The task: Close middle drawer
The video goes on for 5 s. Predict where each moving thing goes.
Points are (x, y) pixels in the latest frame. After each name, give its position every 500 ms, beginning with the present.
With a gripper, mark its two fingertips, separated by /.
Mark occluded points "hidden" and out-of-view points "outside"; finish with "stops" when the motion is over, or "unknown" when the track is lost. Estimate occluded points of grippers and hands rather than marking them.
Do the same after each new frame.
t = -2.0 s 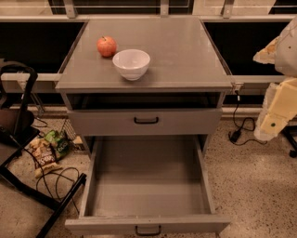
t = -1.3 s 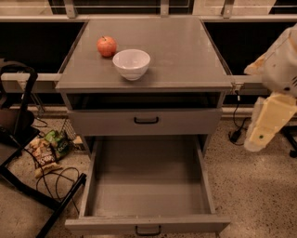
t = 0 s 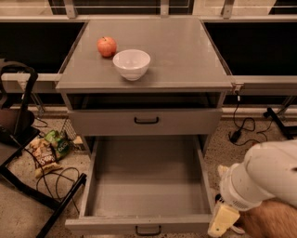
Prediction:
gray drawer with black handle: (148, 185) (148, 185) (148, 185) (148, 185) (148, 185) (148, 184) (148, 180) (148, 175) (148, 167) stops
robot gripper: (220, 168)/(213, 234) (218, 179)/(210, 236) (209, 200)/(204, 236) (199, 234)/(200, 236) outside (186, 236)/(187, 236) (175, 236)/(176, 236) (167, 218)/(166, 222) (159, 196)/(157, 201) (158, 196)/(157, 201) (156, 196)/(155, 201)

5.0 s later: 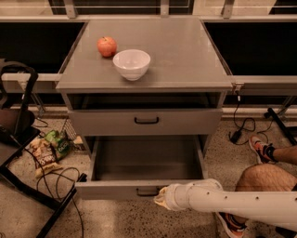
gray drawer with black handle: (148, 165) (148, 164) (148, 161) (148, 159) (148, 157) (148, 155) (148, 155) (148, 153) stops
robot gripper: (156, 196)/(155, 201) (156, 192)/(154, 197) (155, 191)/(153, 195) (155, 183)/(153, 187) (155, 178)/(153, 182) (155, 173)/(154, 177) (155, 173)/(154, 177) (157, 165)/(154, 187) (159, 157)/(155, 197) (158, 156)/(154, 190) (158, 156)/(153, 183)

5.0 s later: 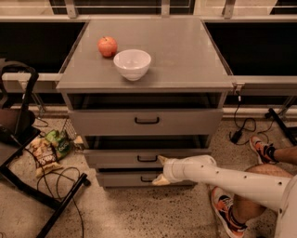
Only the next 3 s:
robot gripper: (158, 156)/(153, 183) (156, 160)/(153, 172) (151, 161)/(149, 165) (150, 166)/(149, 170) (146, 181)/(147, 186) (153, 190)/(155, 195) (167, 181)/(170, 186)

